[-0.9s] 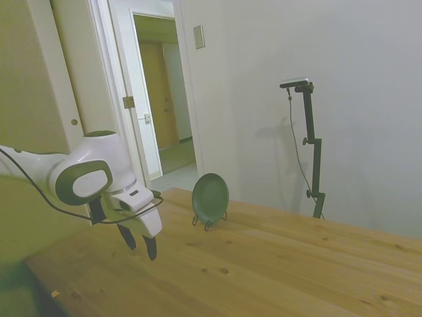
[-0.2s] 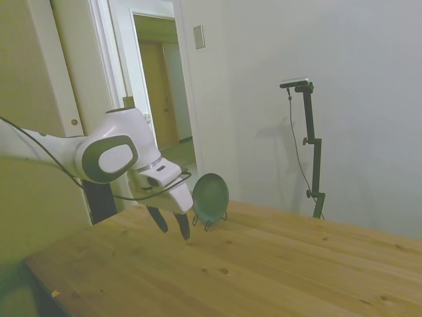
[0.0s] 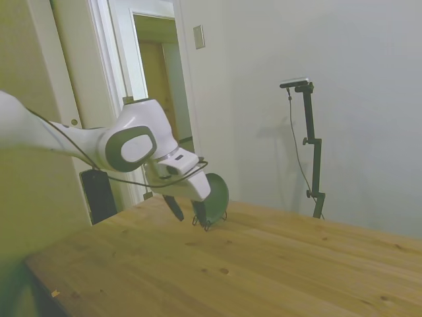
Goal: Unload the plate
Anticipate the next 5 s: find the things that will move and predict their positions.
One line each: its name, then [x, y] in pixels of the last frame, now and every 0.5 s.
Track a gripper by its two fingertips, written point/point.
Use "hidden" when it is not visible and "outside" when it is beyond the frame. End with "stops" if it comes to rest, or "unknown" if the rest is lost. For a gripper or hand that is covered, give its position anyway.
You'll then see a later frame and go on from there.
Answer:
gripper: [204, 224]/[184, 219] [242, 189]/[220, 187] [251, 177]/[229, 176] [251, 173]/[228, 176] [248, 171]/[225, 179] [246, 167]/[226, 176] [236, 167]/[216, 176] [231, 169]/[211, 176] [230, 172]/[210, 181] [234, 172]/[215, 183] [235, 169]/[217, 181]

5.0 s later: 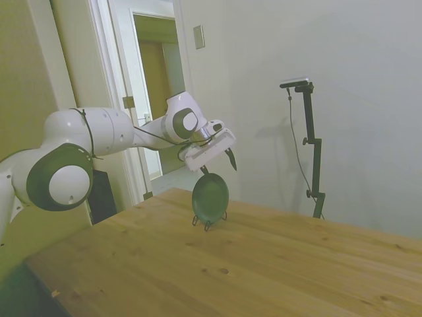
green plate: [210, 198] [210, 198] [211, 198] [212, 197] [210, 193] [200, 179] [177, 166] [162, 177] [160, 204] [163, 227] [162, 242]
gripper: [235, 169]/[217, 181] [234, 168]/[218, 181] [230, 172]/[221, 179] [225, 176]/[223, 177] [223, 173]/[223, 173] [214, 158]/[214, 158] [187, 144]/[187, 144] [177, 154]/[177, 154] [181, 191]/[181, 191] [181, 224]/[181, 224] [178, 247]/[178, 247]

